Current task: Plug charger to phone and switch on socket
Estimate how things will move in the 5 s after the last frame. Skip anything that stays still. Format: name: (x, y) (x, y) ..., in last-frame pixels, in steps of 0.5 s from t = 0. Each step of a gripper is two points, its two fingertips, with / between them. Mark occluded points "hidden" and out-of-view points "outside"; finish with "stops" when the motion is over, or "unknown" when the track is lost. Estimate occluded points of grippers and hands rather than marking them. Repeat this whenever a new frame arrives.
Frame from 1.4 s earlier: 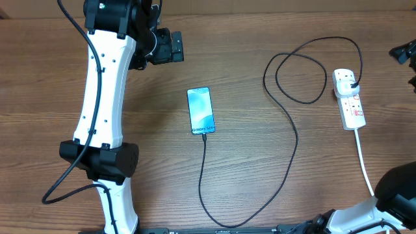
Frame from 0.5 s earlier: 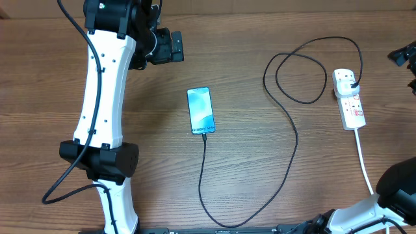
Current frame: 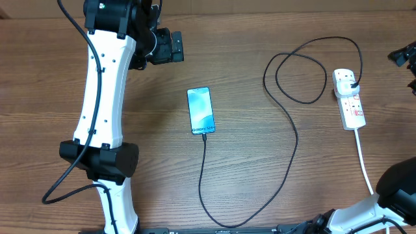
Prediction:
robot's right gripper: (392, 56)/(413, 81) (393, 57)/(414, 82) (393, 57)/(414, 82) (392, 57)/(413, 82) (394, 54)/(415, 79) (379, 62)/(398, 84) (362, 64)/(382, 83) (353, 69)/(373, 87) (345, 75)/(365, 92) (344, 73)/(365, 89) (339, 78)/(360, 94)

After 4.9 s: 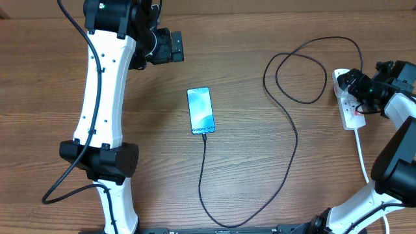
robot's right gripper: (339, 78)/(360, 94) (338, 77)/(358, 93) (337, 78)/(356, 94) (335, 78)/(355, 94) (335, 77)/(355, 94) (335, 77)/(355, 94) (335, 78)/(355, 95) (331, 79)/(350, 97) (337, 86)/(356, 107) (365, 72)/(390, 95) (362, 75)/(387, 98)

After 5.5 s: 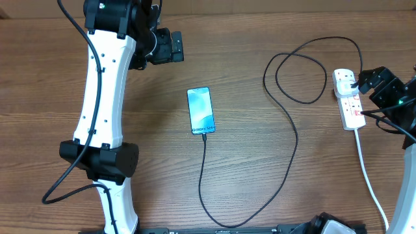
robot's left gripper: (145, 65)/(181, 58) (143, 65)/(179, 58) (121, 51)/(159, 44) (106, 99)/(143, 90) (97, 119)/(132, 110) (91, 136)/(123, 125) (97, 144)/(129, 133) (103, 141)/(137, 135) (105, 140)/(140, 136) stops

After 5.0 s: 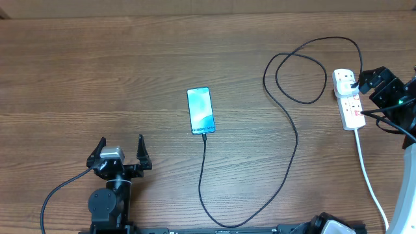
robot's right gripper: (363, 75)/(388, 98) (363, 75)/(388, 98) (364, 74)/(389, 96) (359, 83)/(386, 103) (330, 106)/(355, 118) (329, 118)/(354, 127) (328, 125)/(354, 136) (328, 126)/(353, 136) (327, 126)/(354, 136) (312, 128)/(344, 132) (306, 129)/(340, 130)

